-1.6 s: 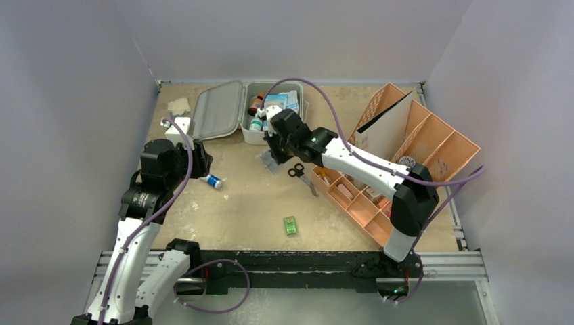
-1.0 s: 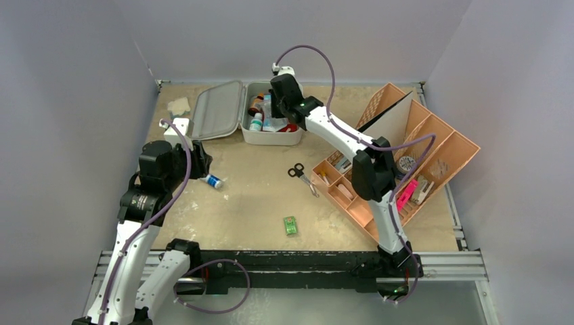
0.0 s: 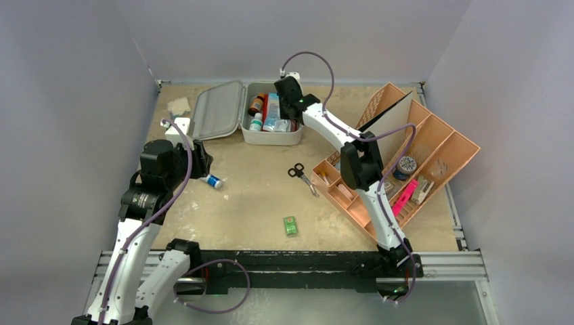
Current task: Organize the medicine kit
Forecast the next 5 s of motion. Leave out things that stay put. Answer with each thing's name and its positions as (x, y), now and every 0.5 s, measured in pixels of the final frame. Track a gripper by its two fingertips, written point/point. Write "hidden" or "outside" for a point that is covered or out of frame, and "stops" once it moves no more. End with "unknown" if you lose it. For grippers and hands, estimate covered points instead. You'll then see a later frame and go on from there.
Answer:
robot's left gripper: (200, 156)/(212, 157) (200, 156)/(212, 157) (200, 156)/(212, 157) (206, 153)/(218, 153) (181, 120)/(194, 117) (171, 105)/(185, 100) (178, 114)/(190, 110) (181, 112)/(182, 112) (176, 114)/(178, 114) (171, 105)/(185, 101) (179, 105)/(181, 105)
robot's right gripper: (288, 114)/(288, 114) (281, 114)/(286, 112) (279, 106)/(289, 103) (277, 117)/(300, 110) (286, 155)/(307, 147) (296, 159)/(317, 149) (301, 155)/(325, 146) stops

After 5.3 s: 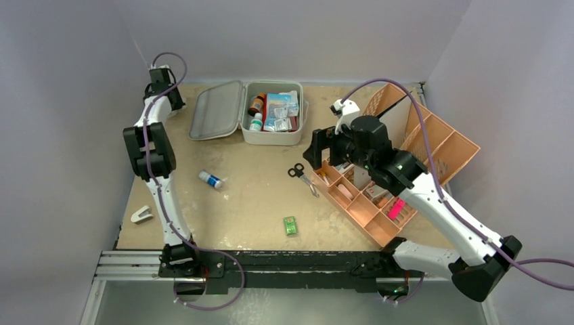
beige gauze packet: (179, 108) hidden (254, 101) hidden hidden hidden hidden (273, 114) stops
robot's left gripper: (177, 106)/(178, 106) (190, 89)/(191, 89) (249, 105)/(250, 104) (277, 110)/(279, 110) (273, 108)/(279, 106) (275, 119)/(278, 118) (276, 123)/(279, 122) (266, 114)/(274, 113) (221, 153)/(242, 148) (204, 180)/(216, 167) (202, 190)/(211, 177)
robot's right gripper: (305, 153)/(329, 144) (313, 157)/(337, 147) (320, 163)/(344, 152) (321, 164)/(345, 154) (322, 166)/(346, 156) (323, 167)/(347, 157) stops

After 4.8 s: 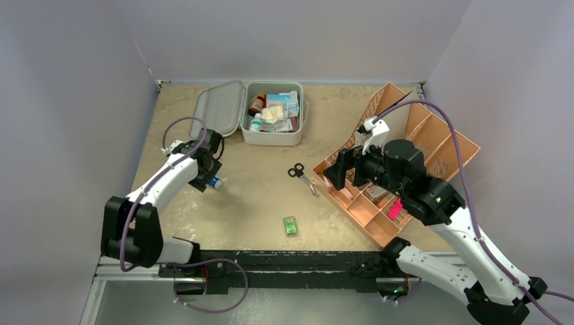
blue and white bottle: (211, 180) (211, 180) (208, 182) (207, 180) (215, 157) (254, 116) hidden (283, 123) (280, 127) stops
robot's left gripper: (202, 186)/(211, 172) (205, 190)/(214, 177) (204, 188)/(212, 177) (201, 182)/(209, 174) (214, 155)/(220, 153) (256, 111)/(261, 113) (279, 113)/(281, 118) (287, 119)/(288, 127) (291, 118)/(292, 125) (288, 112)/(291, 113) (290, 122)/(291, 123)

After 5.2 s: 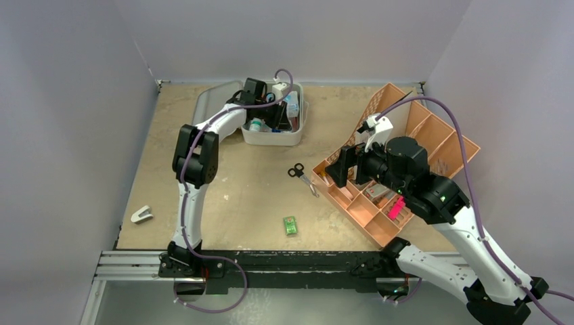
robot's left gripper: (290, 127)/(292, 128) (290, 127)/(294, 129) (274, 112)/(285, 114) (267, 165)/(283, 172) (286, 189)/(294, 204) (291, 203)/(295, 222) (291, 213)/(295, 233) (290, 216)/(295, 235) (288, 214)/(292, 229) (284, 198)/(292, 212) (268, 133)/(282, 141)
robot's right gripper: (327, 167)/(352, 157) (326, 167)/(351, 157) (327, 167)/(352, 158) (333, 170)/(358, 160) (337, 171)/(363, 161) (364, 168)/(390, 159) stops

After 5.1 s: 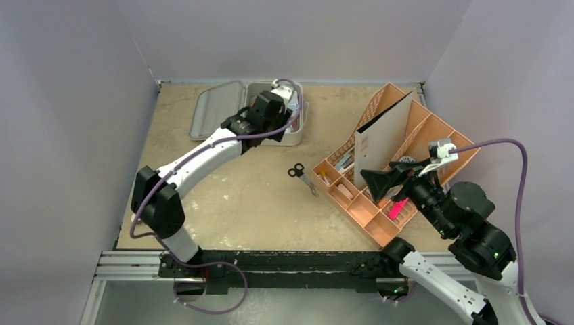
robot's left gripper: (266, 124)/(280, 130) (257, 114)/(271, 116) (253, 120)/(267, 121) (253, 124)/(268, 125) (252, 122)/(269, 123) (252, 113)/(263, 114) (253, 120)/(259, 121) (256, 125)/(259, 126) (253, 118)/(261, 119) (238, 113)/(257, 115) (222, 163)/(242, 164)
robot's right gripper: (362, 168)/(387, 160) (360, 169)/(387, 161) (361, 169)/(388, 161) (361, 169)/(388, 160) (360, 167)/(387, 159) (353, 167)/(379, 159) (352, 167)/(378, 158) (352, 167)/(378, 159) (348, 167)/(374, 159) (321, 171)/(342, 166) (298, 168)/(306, 164)

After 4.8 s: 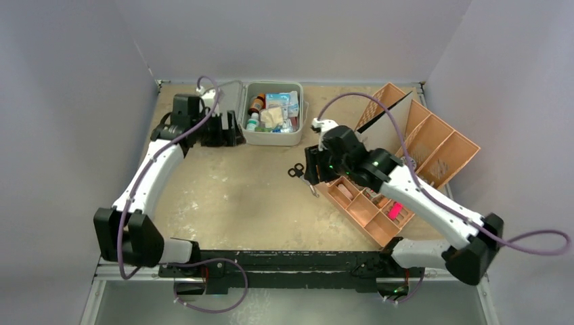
black-handled scissors: (302, 178) (302, 178) (302, 178) (301, 178) (285, 183) (279, 187) stops
robot's left gripper: (226, 141)/(245, 141) (211, 169)/(233, 171) (203, 166)/(226, 168) (202, 166)/(226, 168) (201, 166)/(223, 168) (209, 167)/(227, 168) (235, 180)/(247, 178) (237, 181)/(248, 179) (238, 180)/(248, 177) (236, 179)/(247, 176) (232, 178)/(243, 175)
robot's right gripper: (306, 175)/(320, 170) (290, 163)/(296, 160) (291, 174)/(297, 169) (290, 175)/(296, 170) (272, 181)/(277, 178) (266, 184)/(272, 181) (293, 185)/(297, 182) (296, 188)/(300, 186) (296, 188)/(300, 186) (291, 182)/(296, 179) (289, 189)/(294, 185)

